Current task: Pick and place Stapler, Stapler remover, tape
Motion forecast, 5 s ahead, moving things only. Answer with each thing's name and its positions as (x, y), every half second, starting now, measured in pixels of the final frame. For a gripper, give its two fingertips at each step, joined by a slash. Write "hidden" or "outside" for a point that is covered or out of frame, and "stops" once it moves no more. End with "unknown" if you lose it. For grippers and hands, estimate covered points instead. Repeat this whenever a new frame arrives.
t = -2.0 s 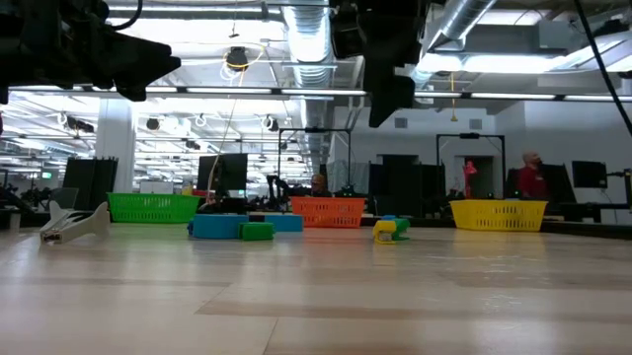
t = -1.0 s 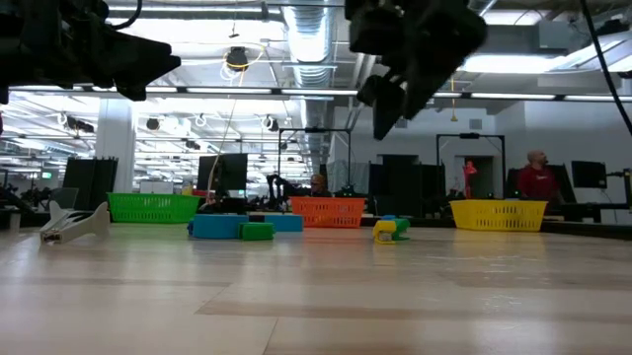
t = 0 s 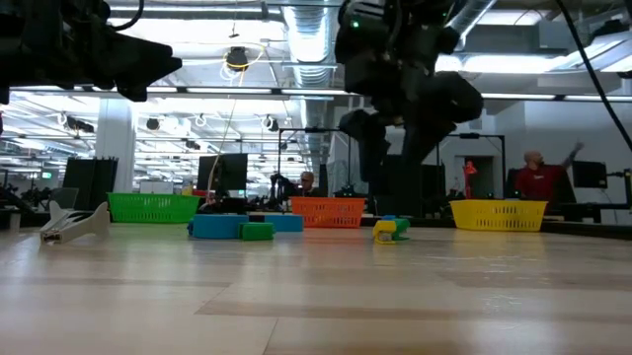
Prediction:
small green stapler: (398, 229) (398, 229) (398, 229) (400, 229) (405, 230) (408, 231) (410, 229) (367, 180) (348, 149) (339, 149) (332, 163)
small blue tape roll: (391, 222) (391, 222) (391, 223) (359, 223) (312, 224) stops
robot's right gripper: (399, 175)/(365, 179) (430, 216)/(391, 215) (424, 217)/(387, 214) (432, 228)/(395, 225) (432, 228)/(395, 225) (421, 227)/(403, 226) (417, 227)/(408, 226) (373, 173)/(367, 173) (344, 137)/(343, 137) (346, 134)/(346, 134) (331, 148)/(332, 147)

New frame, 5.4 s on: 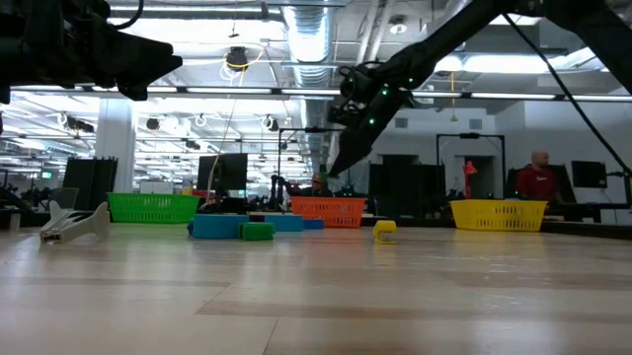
robot's right gripper: (330, 174)/(331, 174) (330, 174)/(332, 173) (329, 159)/(332, 159) (336, 119)/(335, 124) (343, 112)/(336, 120) (340, 98)/(329, 108) (356, 80)/(342, 99) (377, 129)/(364, 144) (370, 148)/(356, 160) (382, 189)/(364, 194) (387, 218)/(370, 217)

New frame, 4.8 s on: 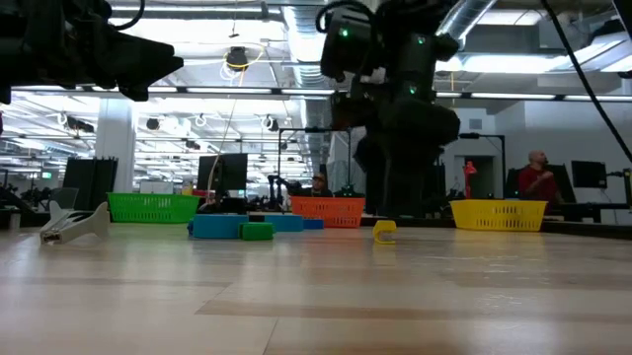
small yellow stapler: (385, 232) (385, 232) (385, 232) (385, 232) (386, 232) (386, 232) (384, 232) (379, 220) (361, 197) (323, 154) (324, 147)
robot's right gripper: (387, 213)/(370, 213) (394, 231)/(373, 228) (394, 240)/(373, 236) (395, 243)/(375, 241) (396, 244)/(377, 241) (394, 235)/(376, 233) (394, 235)/(379, 234) (392, 234)/(379, 233) (367, 198)/(360, 200) (318, 147)/(317, 151) (319, 142)/(321, 145)

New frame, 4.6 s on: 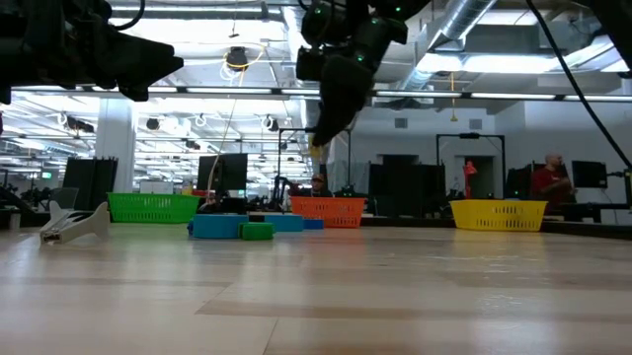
small yellow stapler: (316, 146) (326, 147) (326, 155) (327, 163) (327, 172) hidden hidden hidden hidden hidden hidden
robot's right gripper: (316, 144)/(316, 148) (324, 145)/(326, 147) (342, 152)/(345, 154) (338, 150)/(342, 151) (323, 169)/(329, 171) (322, 185)/(327, 187) (320, 184)/(327, 187) (318, 164)/(326, 168) (313, 117)/(319, 125) (328, 102)/(330, 112) (372, 84)/(366, 97)

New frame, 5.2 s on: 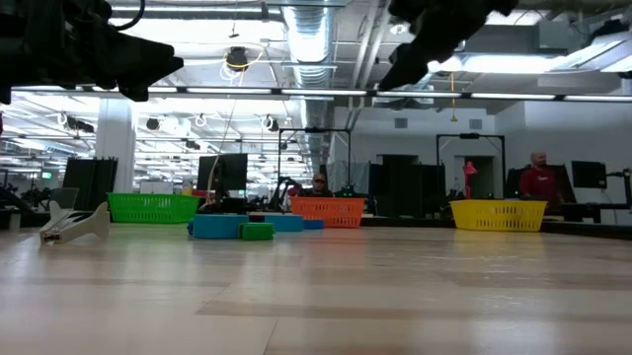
robot's right gripper: (392, 75)/(380, 90) (457, 63)/(414, 69) (595, 71)/(516, 77) outside/(578, 109) outside outside outside outside outside outside outside

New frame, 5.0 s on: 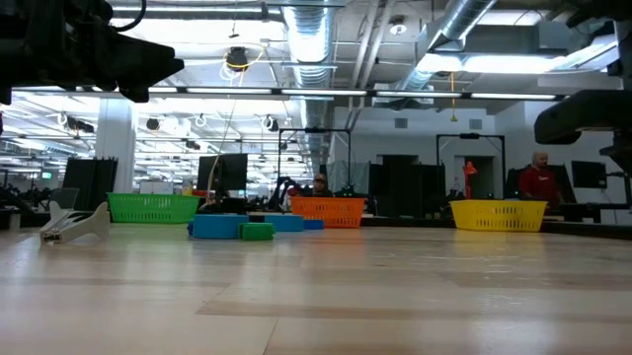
pink staple remover: hidden hidden (543, 110) (458, 81) (375, 58) (359, 58) (359, 58) (355, 57) (364, 71) stops
robot's left gripper: (184, 64)/(175, 55) (184, 64)/(175, 54) (184, 64)/(175, 54) (184, 64)/(175, 55) (184, 64)/(175, 55) (184, 64)/(175, 55) (183, 51)/(174, 39) (171, 4)/outside (175, 1)/outside (216, 18)/outside (241, 9)/outside
robot's right gripper: outside outside (611, 161)/(611, 161) (432, 71)/(432, 71) (380, 58)/(380, 58) (367, 58)/(367, 58) (367, 59)/(367, 59) (365, 58)/(365, 58) (374, 68)/(374, 68) stops

